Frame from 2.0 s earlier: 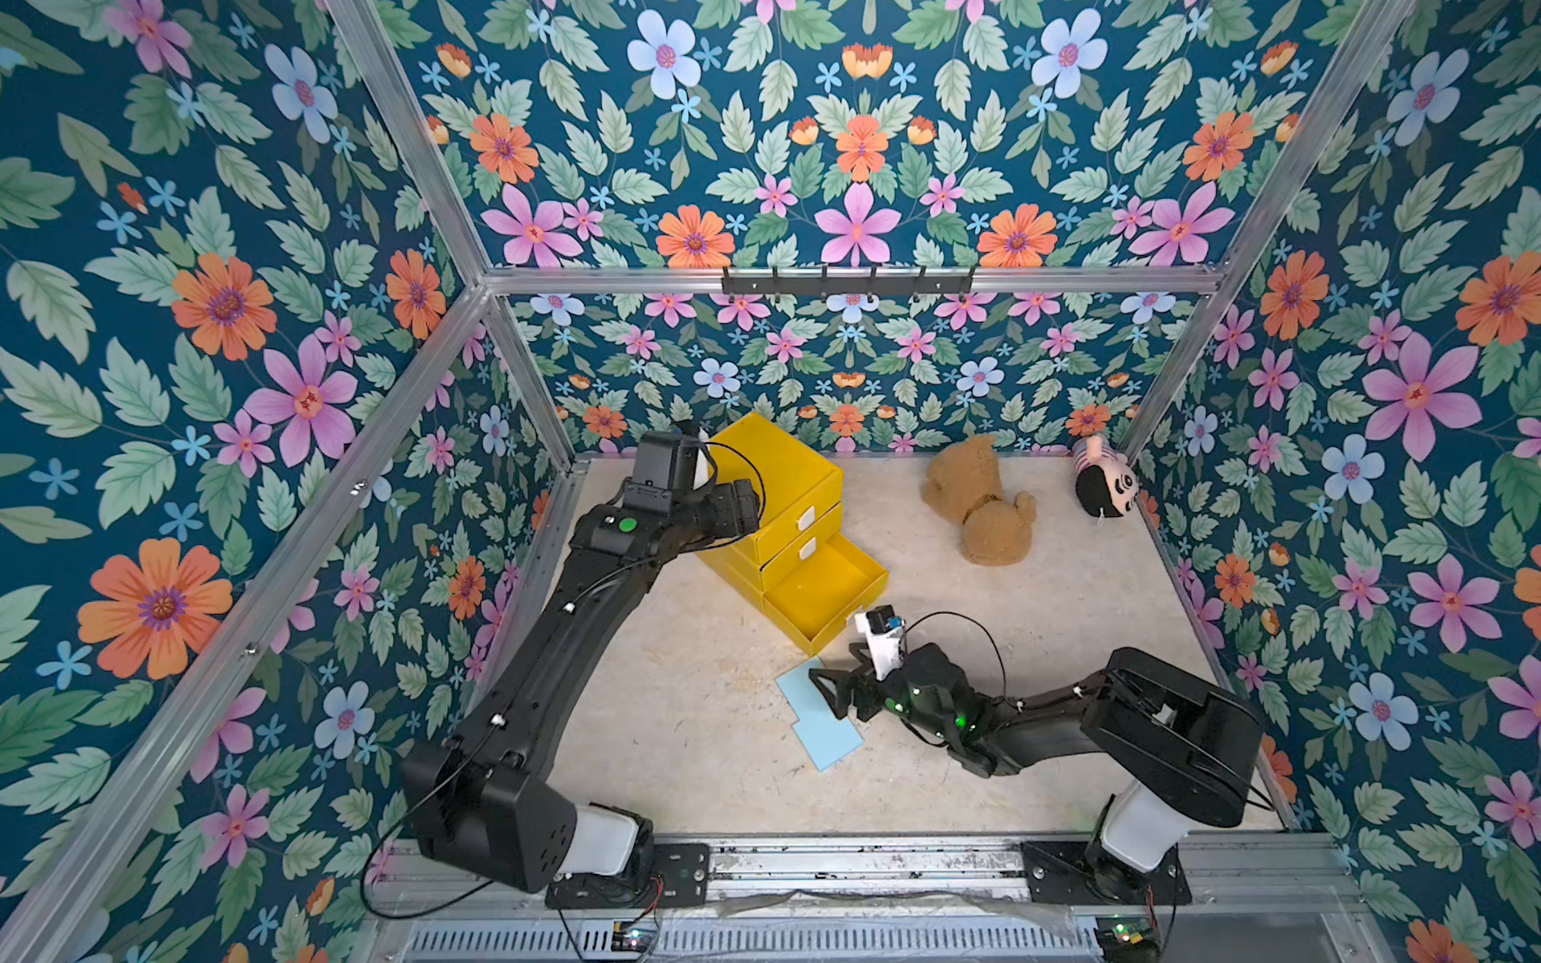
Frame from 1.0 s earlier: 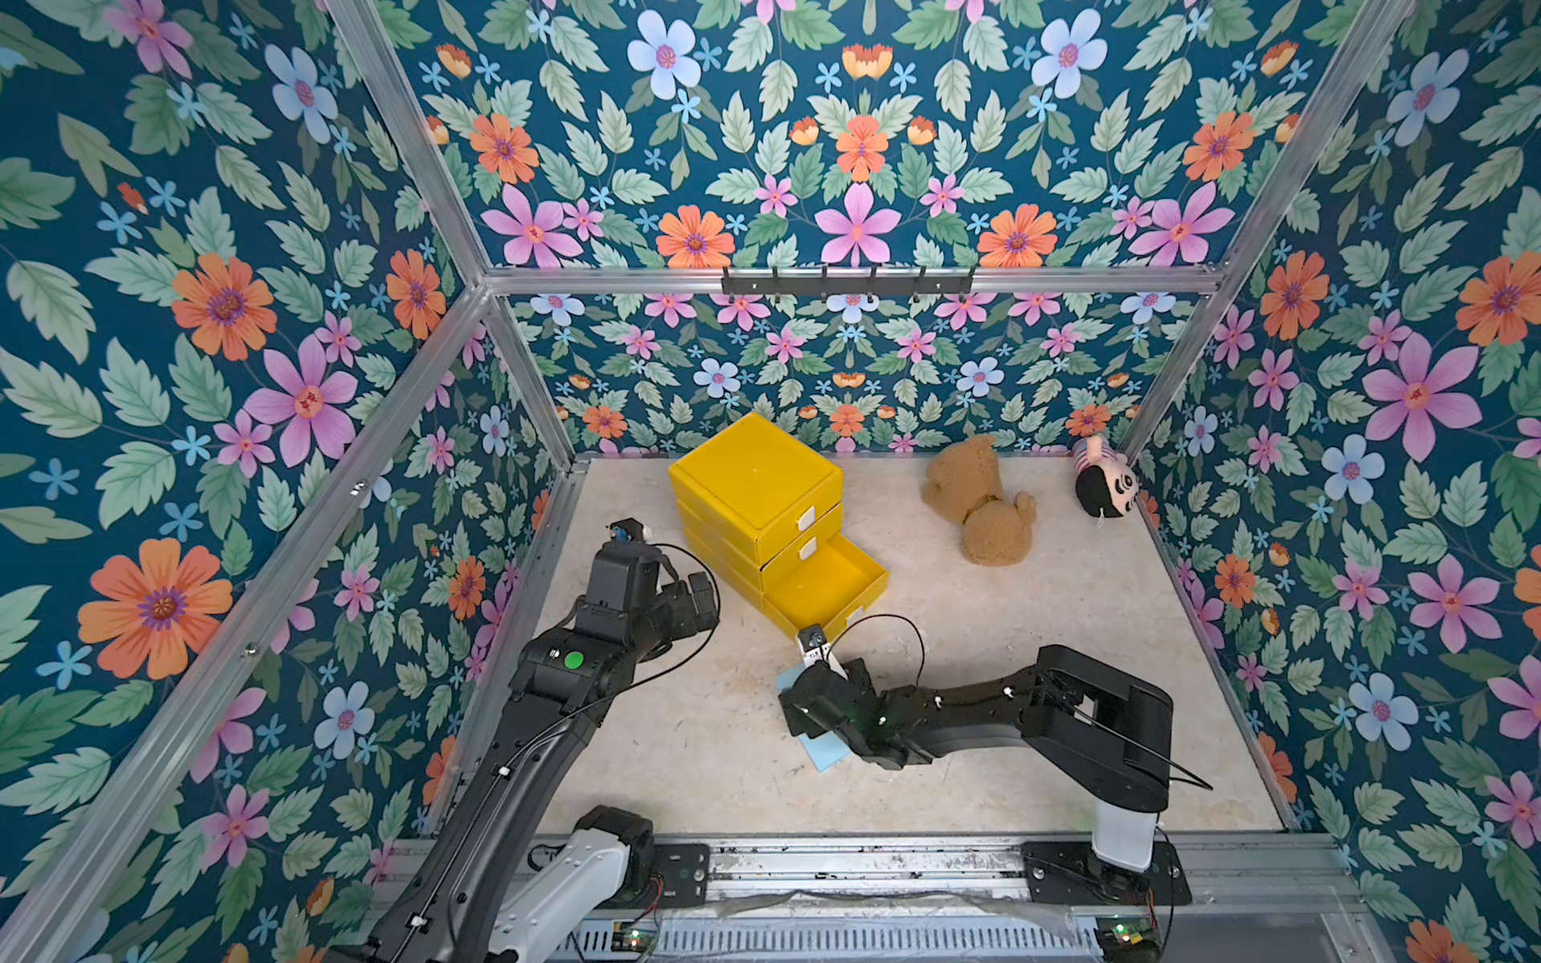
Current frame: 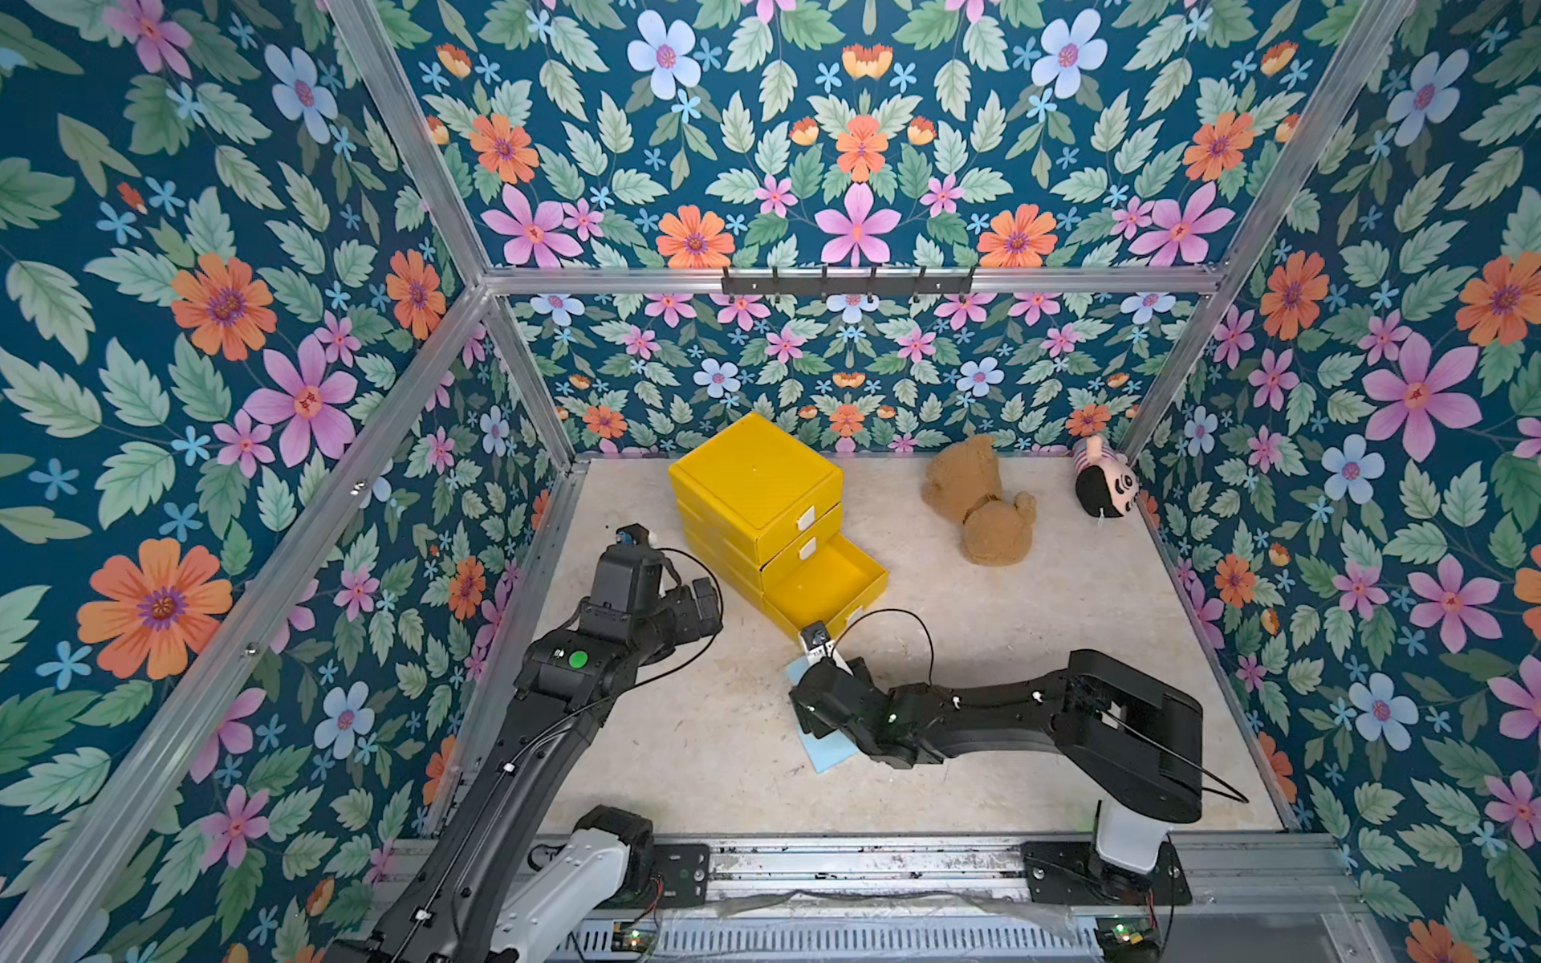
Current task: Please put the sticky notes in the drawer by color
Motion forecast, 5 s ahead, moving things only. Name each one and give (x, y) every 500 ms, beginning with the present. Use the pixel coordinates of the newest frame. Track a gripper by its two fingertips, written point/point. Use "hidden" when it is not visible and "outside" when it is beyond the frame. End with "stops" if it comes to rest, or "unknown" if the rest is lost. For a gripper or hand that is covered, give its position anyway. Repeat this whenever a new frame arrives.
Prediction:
light blue sticky note pad: (811, 681) (811, 655) (811, 642) (808, 637) (827, 626) (852, 614) (860, 615) (872, 597) (849, 577) (825, 571) (825, 580)
robot's left gripper: (652, 612)/(716, 596) (727, 647)/(766, 620) (794, 635)/(811, 621) (802, 628)/(808, 623) (805, 608)/(809, 606) (846, 583)/(848, 582) (856, 588)/(858, 588) (820, 573)/(846, 574) (725, 601)/(776, 598) (721, 618)/(775, 620) (720, 616)/(775, 619)
robot's right gripper: (797, 690)/(836, 669) (799, 672)/(841, 651) (782, 663)/(823, 640) (787, 656)/(828, 635) (835, 647)/(868, 629) (880, 638)/(874, 625) (874, 632)/(868, 629) (880, 614)/(879, 614) (853, 573)/(857, 575) (821, 577)/(826, 580) (819, 565)/(833, 573)

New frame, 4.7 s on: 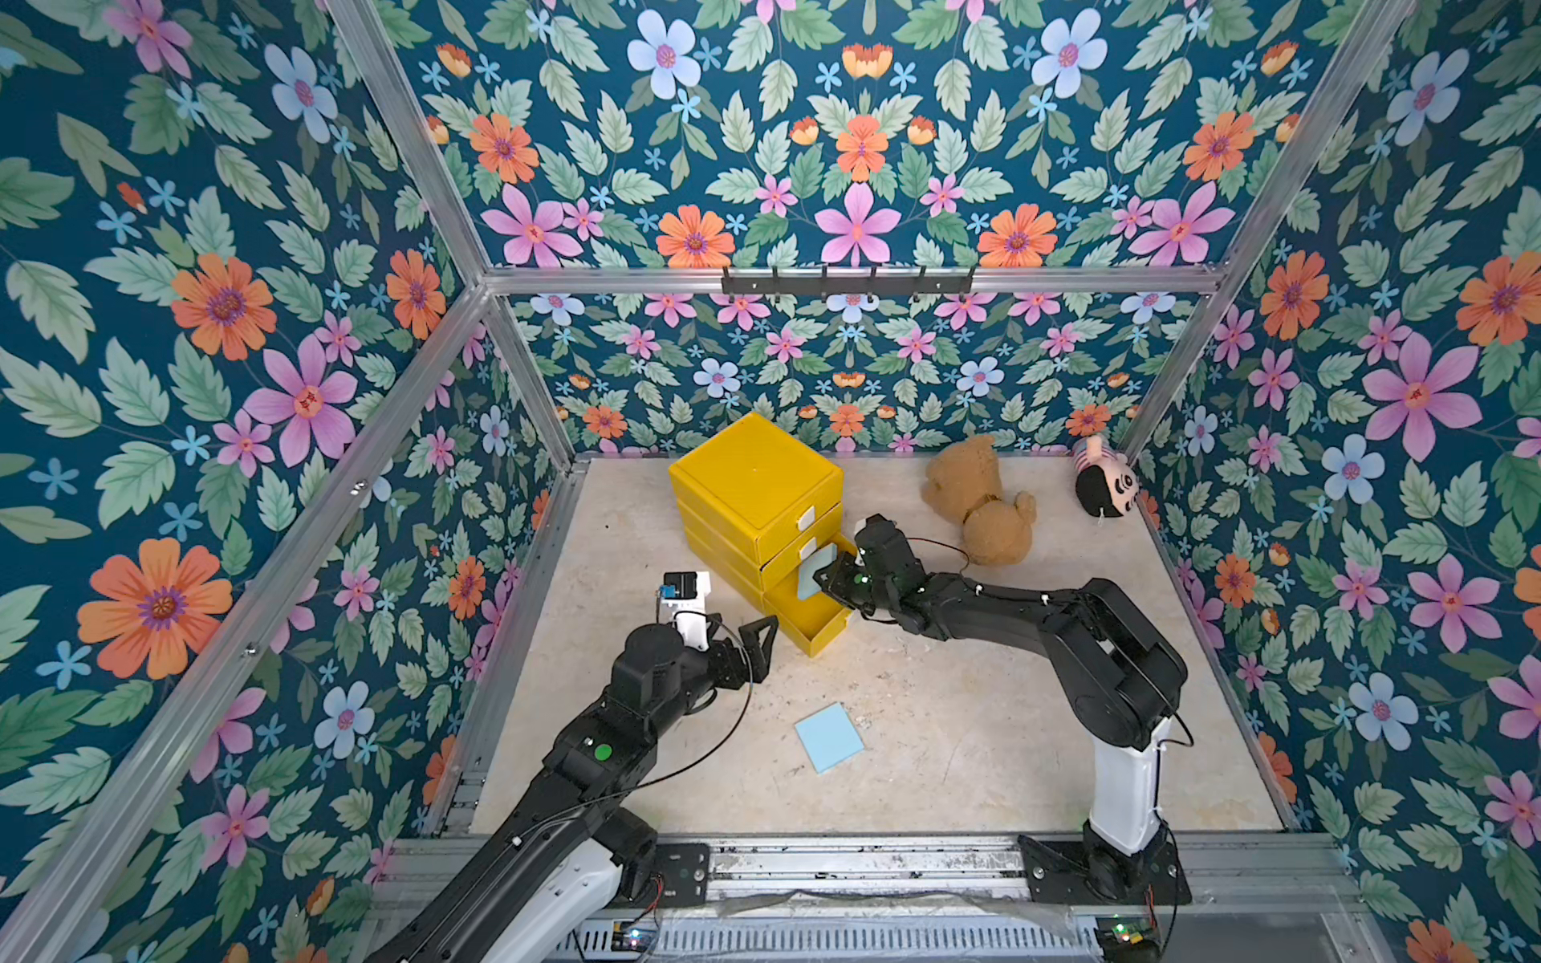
light blue sticky note pad: (828, 737) (828, 737) hidden hidden hidden hidden hidden hidden (831, 691) (830, 676) (832, 666)
robot's left gripper: (721, 617)/(775, 621) (722, 615)/(776, 618) (723, 612)/(778, 614) (715, 608)/(772, 608) (713, 611)/(770, 611) (715, 611)/(771, 611) (716, 611)/(772, 611) (716, 612)/(773, 612) (753, 652)/(799, 635) (804, 677)/(823, 658) (815, 669)/(823, 661)
robot's right gripper: (816, 574)/(821, 577) (834, 565)/(853, 576) (823, 673)/(881, 666) (788, 739)/(846, 711) (794, 746)/(850, 718) (801, 735)/(858, 710) (804, 739)/(856, 717) (809, 736)/(854, 716) (813, 711)/(859, 694) (805, 693)/(851, 679) (807, 682)/(853, 670)

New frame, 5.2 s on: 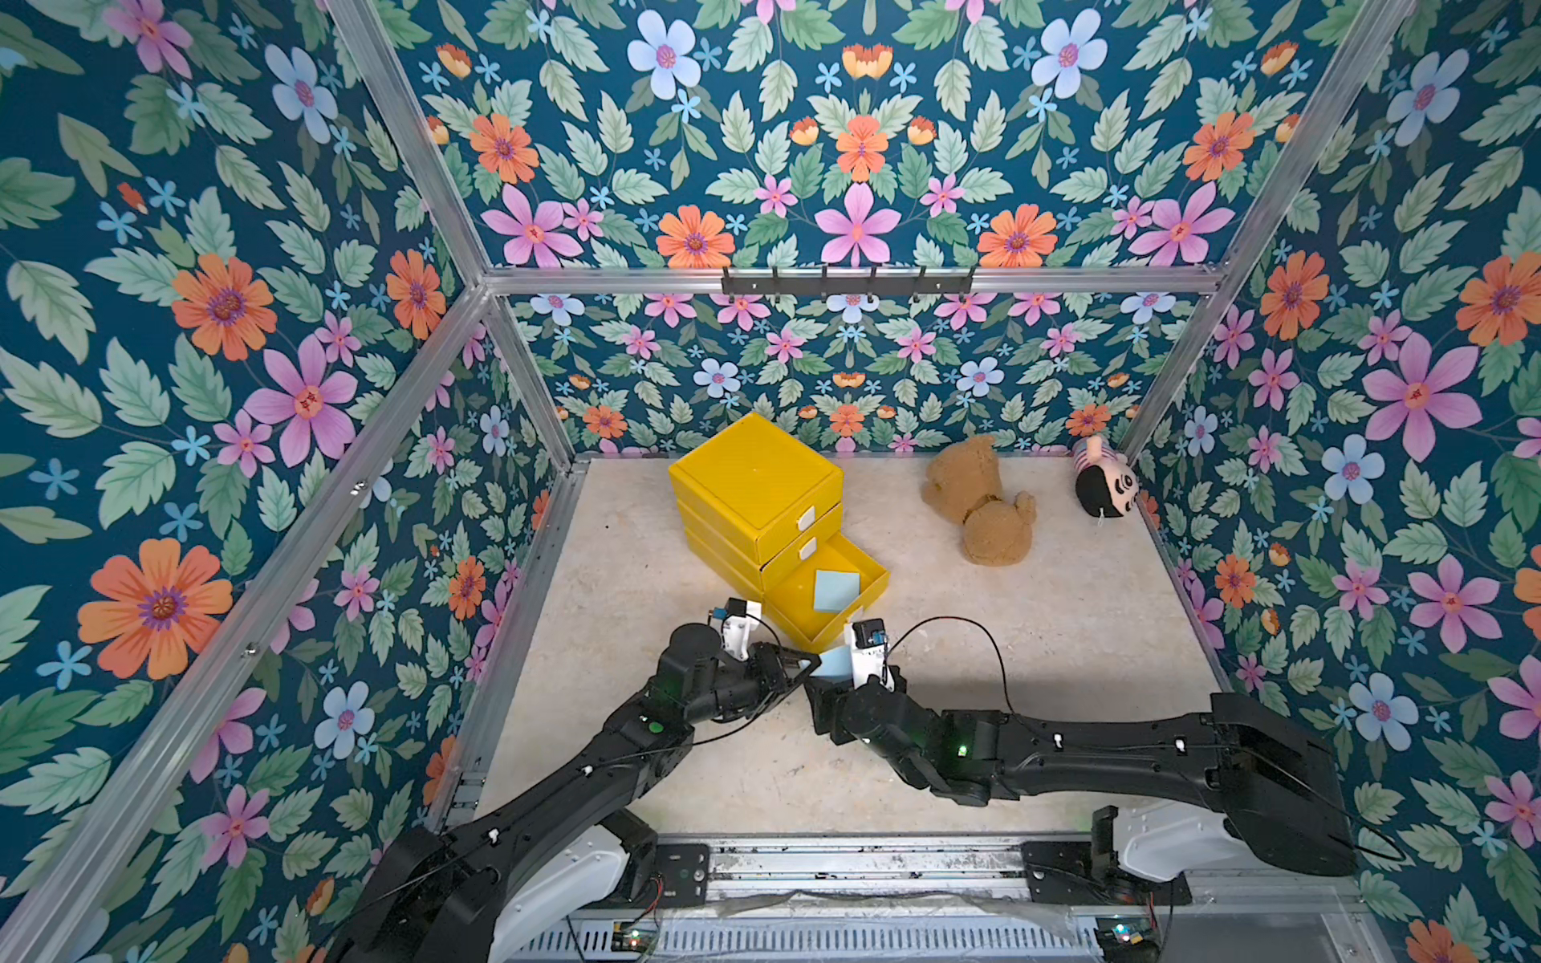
light blue sticky note pad: (833, 664) (836, 646) (843, 624) (867, 595) (867, 595) (876, 585) (867, 576) (827, 572) (811, 576) stops
robot's left gripper: (816, 667)/(821, 661) (816, 652)/(818, 649) (820, 597)/(821, 594) (842, 574)/(842, 571) (841, 576)/(841, 573) (812, 567)/(834, 557) (733, 590)/(788, 608) (723, 611)/(780, 631) (724, 610)/(780, 631) (723, 610)/(780, 631) (724, 557)/(784, 562)
robot's right gripper: (807, 681)/(853, 669) (805, 686)/(859, 667) (892, 619)/(906, 622) (891, 611)/(880, 613) (884, 607)/(882, 608) (896, 599)/(895, 601) (875, 580)/(878, 584) (833, 566)/(837, 570) (814, 566)/(818, 570) (817, 562)/(828, 574) (878, 599)/(904, 610)

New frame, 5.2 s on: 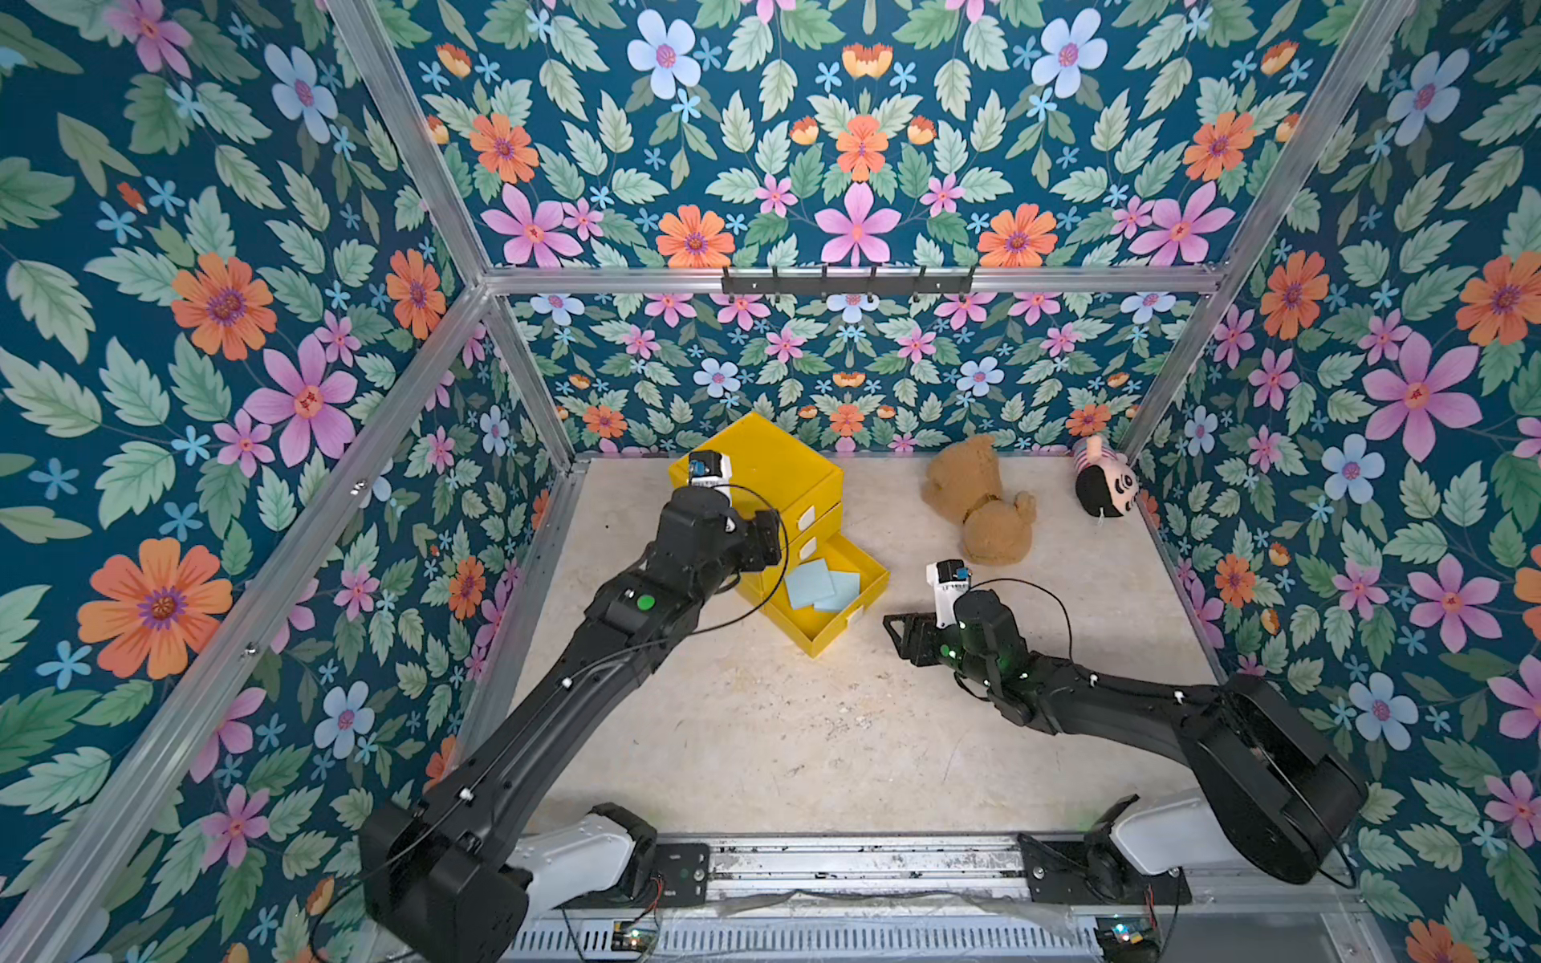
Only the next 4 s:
light blue sticky note pad: (836, 590) (827, 584) (810, 572) hidden hidden hidden hidden hidden hidden
yellow plastic drawer: (819, 590) (810, 584) (791, 570) (768, 553) stops
robot's left gripper: (723, 519)/(775, 516) (730, 497)/(760, 495) (736, 495)/(764, 494) (739, 492)/(767, 491) (708, 505)/(768, 504) (640, 594)/(704, 590) (604, 605)/(666, 601) (604, 581)/(663, 573) (606, 584)/(665, 576)
robot's right gripper: (884, 621)/(913, 619) (859, 616)/(880, 610) (835, 594)/(850, 588) (799, 567)/(812, 564) (843, 582)/(875, 578) (994, 588)/(1048, 596) (1094, 597)/(1153, 626) (1071, 588)/(1129, 609) (1067, 581)/(1125, 600)

